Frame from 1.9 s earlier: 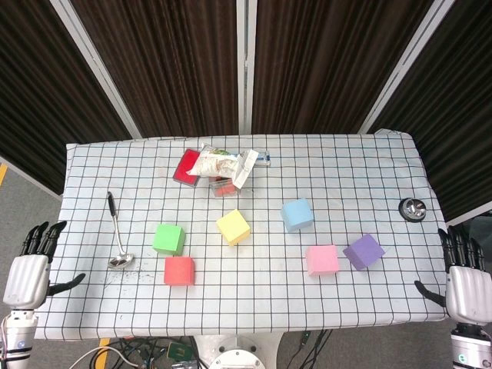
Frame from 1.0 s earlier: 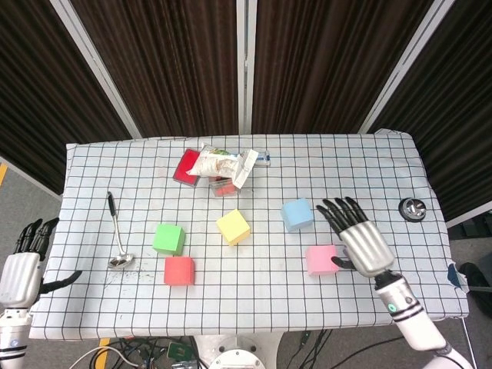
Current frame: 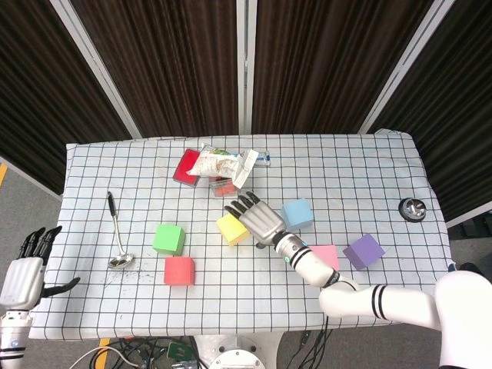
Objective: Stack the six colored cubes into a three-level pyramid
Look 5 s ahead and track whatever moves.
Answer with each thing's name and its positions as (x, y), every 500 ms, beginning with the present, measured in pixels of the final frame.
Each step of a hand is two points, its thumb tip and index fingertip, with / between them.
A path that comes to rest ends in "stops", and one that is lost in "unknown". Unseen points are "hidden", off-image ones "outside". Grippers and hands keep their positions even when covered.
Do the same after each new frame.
yellow cube: (234, 228) (234, 227) (246, 230) (247, 235) (241, 237) stops
left robot hand: (80, 278)/(61, 227) (79, 278)/(60, 227) (81, 279)/(64, 227) (82, 280)/(65, 228) (82, 281)/(65, 230) (82, 281)/(65, 230) (82, 281)/(65, 230) (84, 281)/(67, 229) (99, 272)/(87, 221) (145, 254)/(142, 202) (161, 251)/(164, 201)
right robot hand: (256, 245)/(224, 207) (242, 240)/(213, 201) (249, 243)/(229, 198) (248, 248)/(233, 200) (241, 249)/(228, 202) (238, 249)/(226, 203) (239, 249)/(226, 203) (243, 249)/(229, 203) (267, 248)/(256, 195) (328, 237)/(335, 175) (364, 246)/(381, 185)

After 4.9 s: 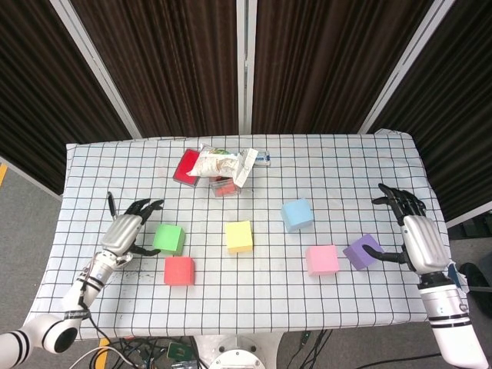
green cube: (169, 240) (169, 240) (173, 234) (184, 236) (196, 241) (204, 241) (208, 241) (213, 240) (215, 239) stops
left robot hand: (160, 251)/(163, 201) (164, 251)/(171, 203) (171, 246)/(176, 198) (183, 249)/(184, 200) (196, 253)/(196, 205) (205, 253)/(205, 206) (208, 252)/(210, 205) (214, 252)/(216, 205) (216, 250)/(218, 204) stops
right robot hand: (363, 246)/(379, 184) (371, 245)/(388, 185) (377, 244)/(398, 185) (383, 245)/(406, 187) (388, 249)/(413, 193) (393, 252)/(422, 197) (397, 252)/(426, 198) (401, 252)/(432, 199) (402, 251)/(435, 199) stops

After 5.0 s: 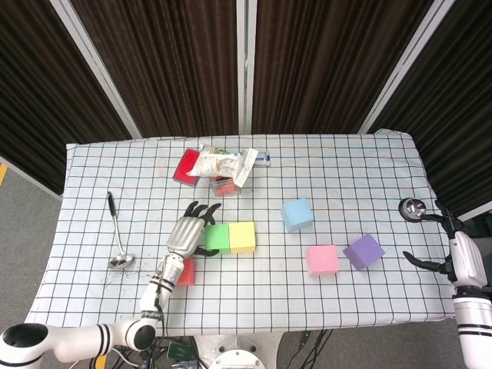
left robot hand: (219, 251)/(221, 204) (220, 251)/(222, 204) (219, 251)/(223, 206) (217, 252)/(220, 206) (215, 253)/(219, 207) (215, 255)/(220, 208) (213, 255)/(218, 207) (185, 245)/(184, 194) (132, 242)/(117, 190) (109, 252)/(91, 203) (108, 253)/(89, 204)
right robot hand: (404, 251)/(436, 200) (403, 252)/(434, 201) (404, 252)/(435, 202) (404, 253)/(435, 203) (404, 253)/(434, 203) (404, 253)/(435, 203) (403, 252)/(433, 202) (386, 245)/(405, 192) (341, 230)/(333, 178) (309, 225)/(293, 179) (296, 223)/(282, 177)

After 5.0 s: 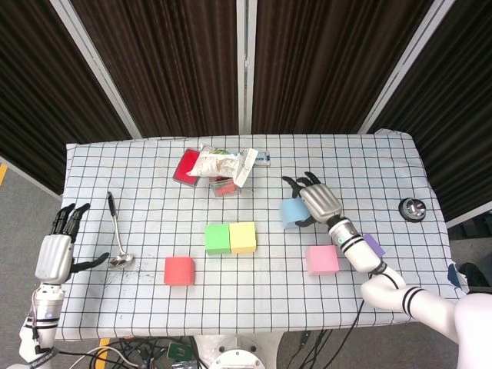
light blue cube: (295, 213) (288, 226) (280, 234) (274, 237) (272, 238) (271, 237) (269, 236) stops
right robot hand: (296, 223)/(282, 177) (288, 237)/(274, 189) (278, 246)/(266, 197) (272, 248)/(262, 200) (270, 249)/(261, 201) (268, 248)/(260, 200) (266, 248)/(258, 199) (265, 247)/(256, 199) stops

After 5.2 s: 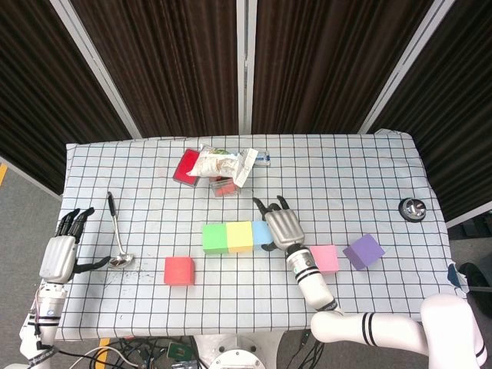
pink cube: (322, 261) (322, 261) (322, 261) (322, 261) (322, 261) (322, 261) (323, 262) (313, 250) (288, 231) (263, 225) (255, 226)
left robot hand: (110, 257)/(94, 208) (111, 257)/(95, 208) (111, 257)/(95, 207) (111, 257)/(95, 207) (115, 257)/(99, 207) (118, 258)/(104, 208) (118, 258)/(102, 208) stops
right robot hand: (261, 246)/(253, 198) (262, 247)/(253, 199) (264, 249)/(253, 200) (273, 247)/(264, 195) (321, 254)/(313, 198) (337, 280)/(327, 228) (324, 275)/(316, 226) (316, 264)/(308, 211) (292, 246)/(278, 191) (266, 238)/(248, 185) (257, 238)/(241, 187)

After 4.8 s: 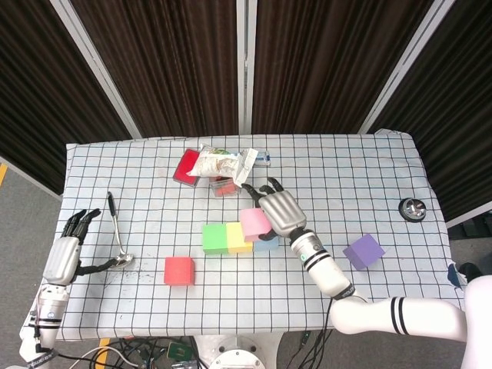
left robot hand: (116, 260)/(99, 209) (116, 260)/(99, 210) (114, 260)/(97, 210) (114, 261)/(97, 211) (113, 261)/(97, 211) (113, 260)/(97, 211) (113, 260)/(97, 211) (117, 261)/(100, 211) (132, 274)/(122, 221) (168, 291)/(168, 238) (178, 284)/(176, 234)
right robot hand: (259, 236)/(242, 184) (255, 242)/(238, 190) (252, 242)/(236, 191) (252, 242)/(236, 191) (251, 242)/(236, 191) (251, 242)/(237, 191) (252, 240)/(238, 191) (252, 243)/(237, 191) (285, 225)/(283, 165) (347, 218)/(369, 155) (372, 224)/(402, 165)

